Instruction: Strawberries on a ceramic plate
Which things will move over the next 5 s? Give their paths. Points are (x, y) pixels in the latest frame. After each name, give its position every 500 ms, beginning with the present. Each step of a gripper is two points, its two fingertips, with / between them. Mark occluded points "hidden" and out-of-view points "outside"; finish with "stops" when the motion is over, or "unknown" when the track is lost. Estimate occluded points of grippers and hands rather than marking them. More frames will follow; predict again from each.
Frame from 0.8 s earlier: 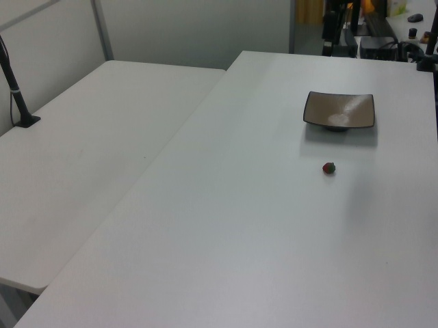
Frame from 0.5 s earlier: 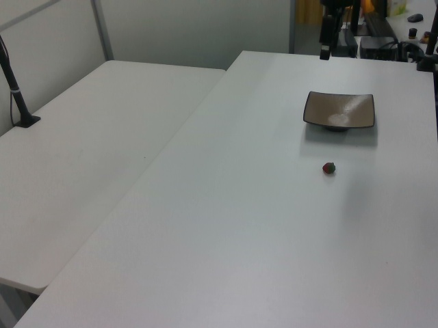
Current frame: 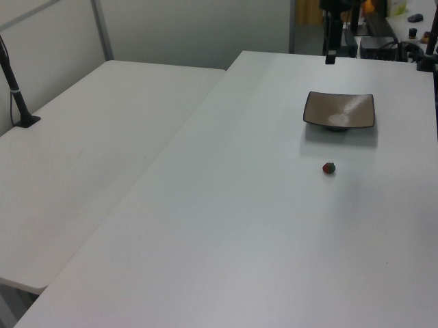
red strawberry: (329, 168) (329, 168) (329, 168) (329, 168) (329, 168) (329, 168) (329, 168) (329, 168) (330, 169) (330, 165) (332, 137)
gripper: (327, 52)/(330, 65) (324, 58)/(332, 70) (323, 61)/(333, 72) (329, 76)/(343, 87) (339, 96)/(354, 106) (336, 111)/(350, 122) (330, 132)/(345, 145) (321, 158)/(335, 173) (325, 169)/(331, 175) (324, 167)/(329, 172) (326, 142)/(331, 147)

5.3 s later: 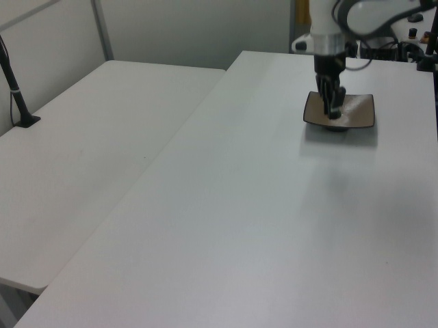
red strawberry: (334, 113) (336, 85) (341, 75) (339, 80) (334, 94) (336, 109) (337, 115) stops
gripper: (328, 117)/(333, 122) (330, 85)/(333, 89) (336, 76)/(339, 80) (335, 80)/(337, 84) (330, 95)/(332, 99) (332, 109)/(334, 114) (333, 109)/(336, 117) (333, 84)/(337, 98) (351, 40)/(355, 50) (342, 41)/(342, 53) (328, 56)/(324, 69)

